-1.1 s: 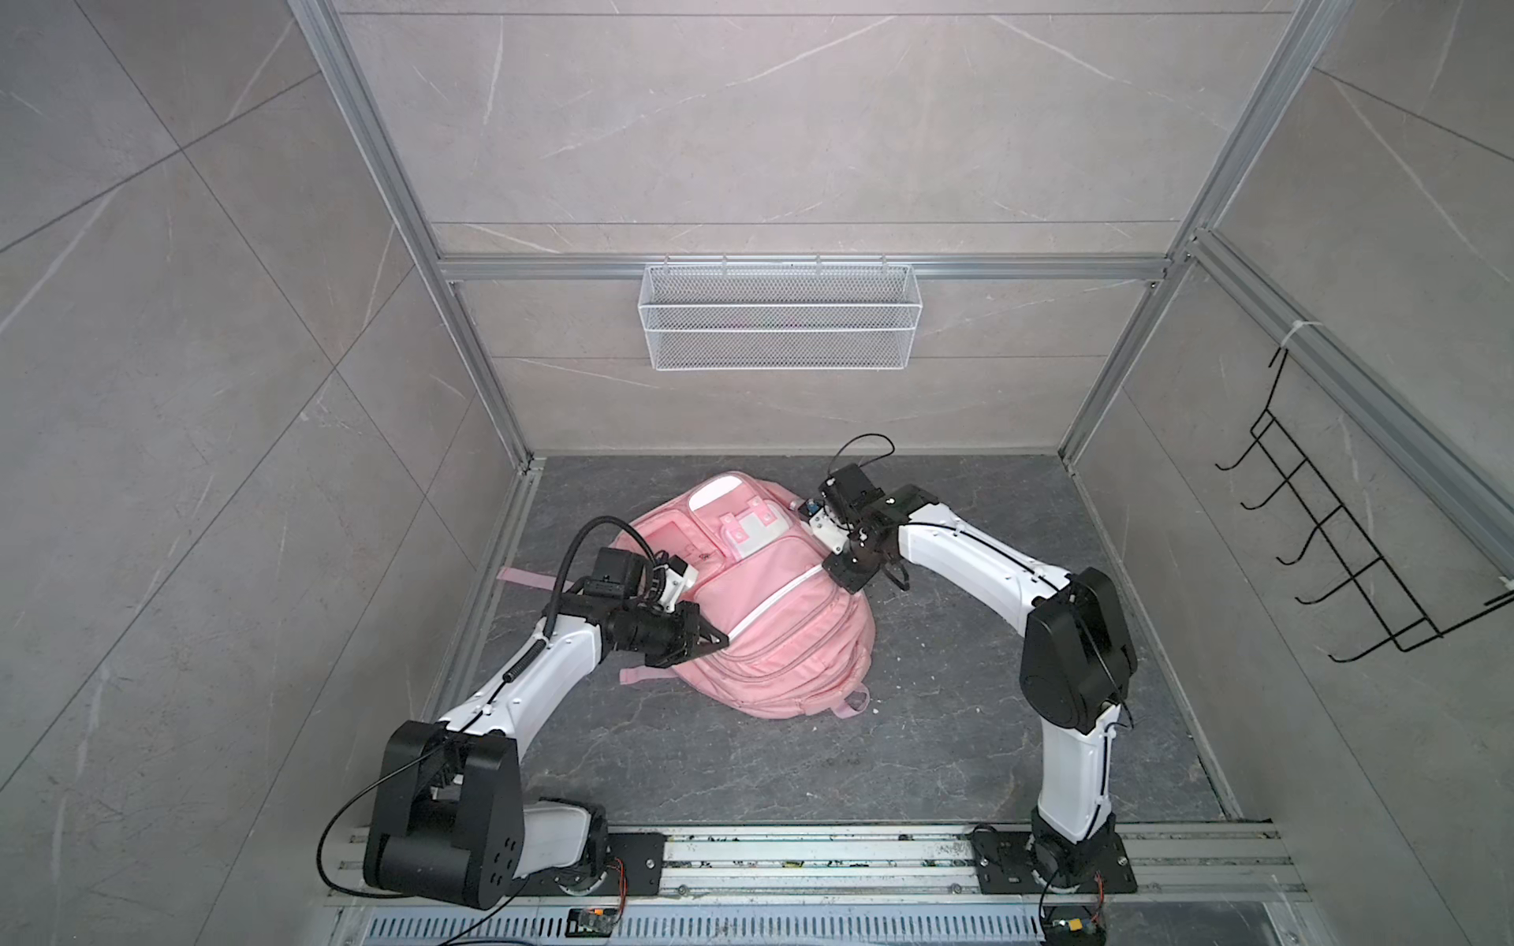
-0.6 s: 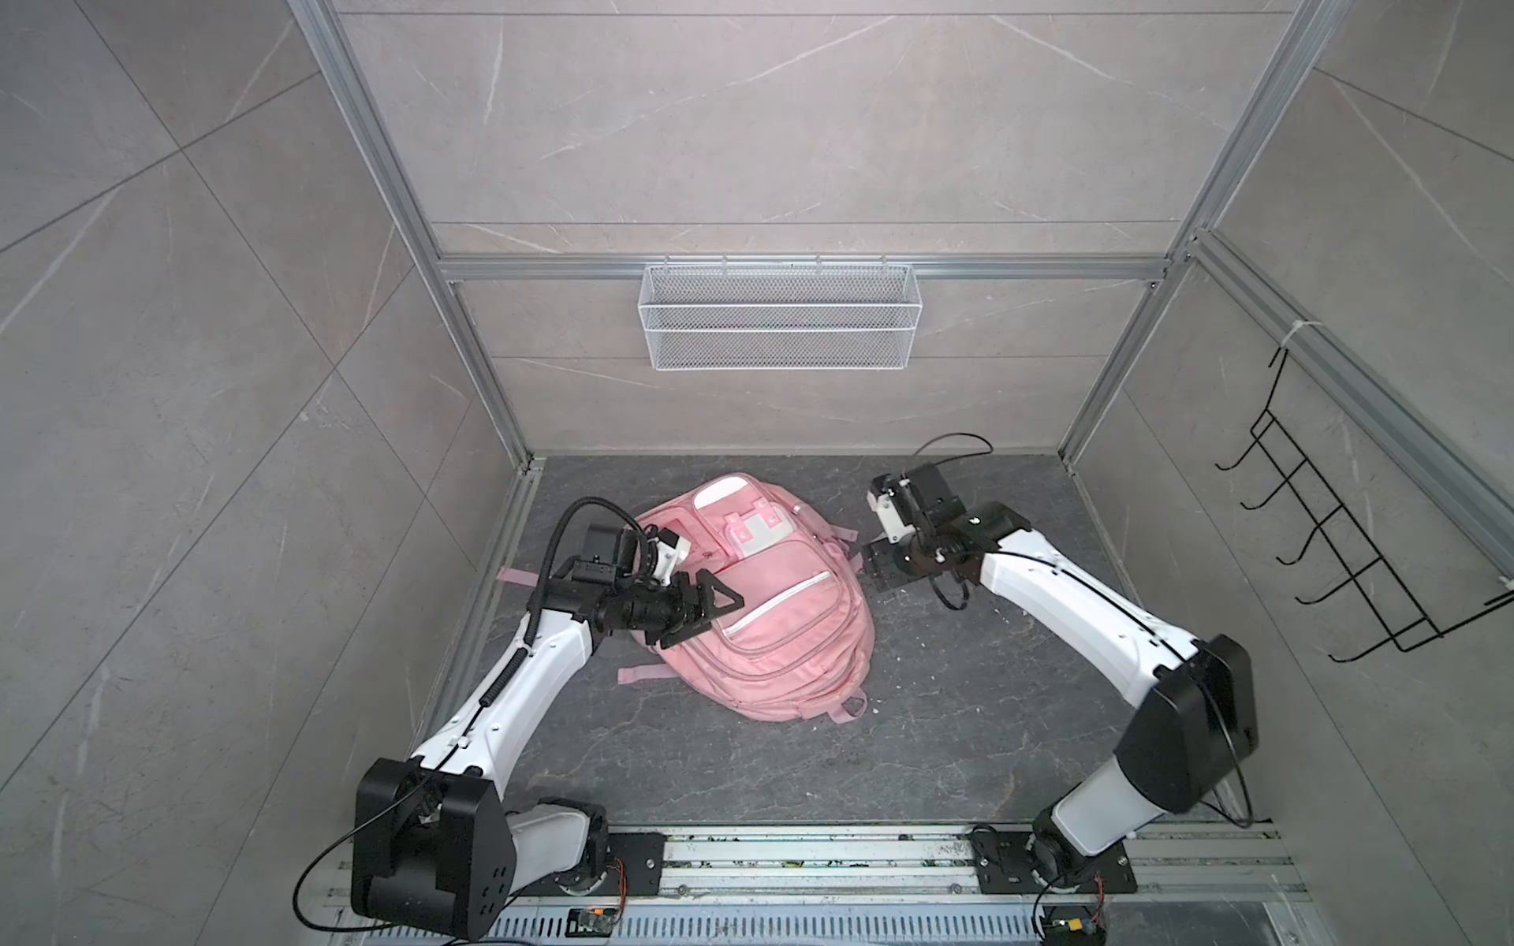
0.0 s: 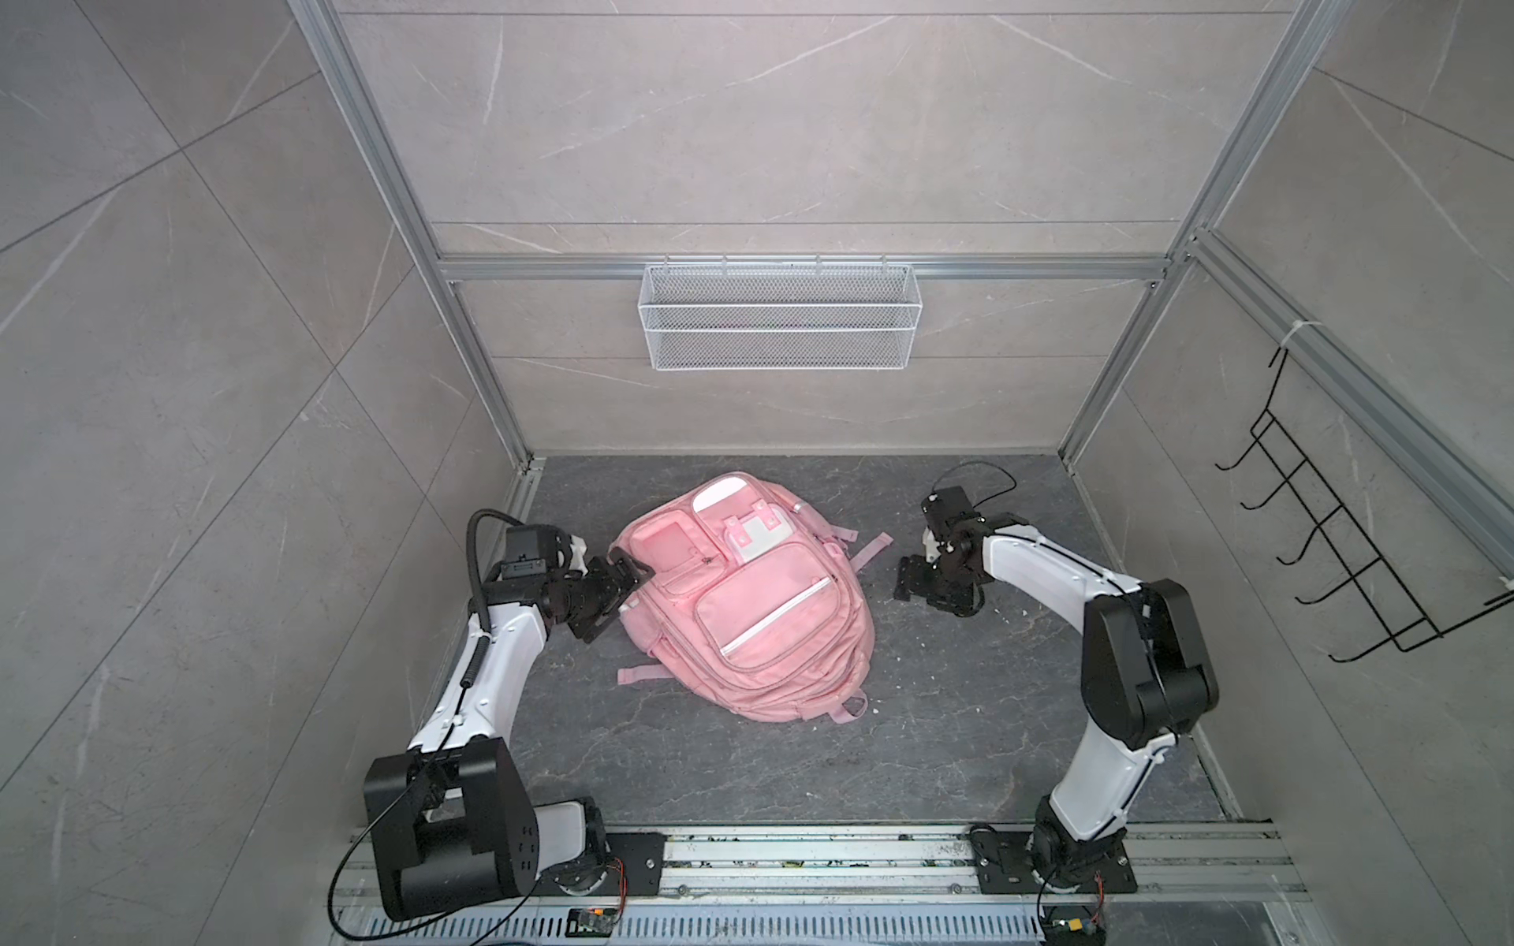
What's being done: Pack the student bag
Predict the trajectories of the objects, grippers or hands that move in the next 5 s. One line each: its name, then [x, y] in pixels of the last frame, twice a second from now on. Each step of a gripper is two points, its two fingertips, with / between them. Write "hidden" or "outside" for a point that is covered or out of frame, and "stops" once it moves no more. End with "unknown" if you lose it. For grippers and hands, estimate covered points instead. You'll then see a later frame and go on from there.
pink backpack: [748, 596] [748, 596] [785, 603] stops
robot's left gripper: [621, 609]/[653, 572] [640, 606]/[669, 571] [703, 555]/[736, 532] [693, 556]/[730, 532] [591, 606]/[646, 581] [556, 633]/[618, 615] [551, 614]/[611, 599] [564, 596]/[621, 587] stops
robot's right gripper: [896, 596]/[937, 606] [868, 616]/[917, 628] [866, 669]/[917, 675] [885, 650]/[941, 660] [999, 584]/[1069, 609] [1031, 605]/[1098, 634] [1019, 584]/[1078, 611] [1004, 569]/[1063, 591] [959, 582]/[1016, 587] stops

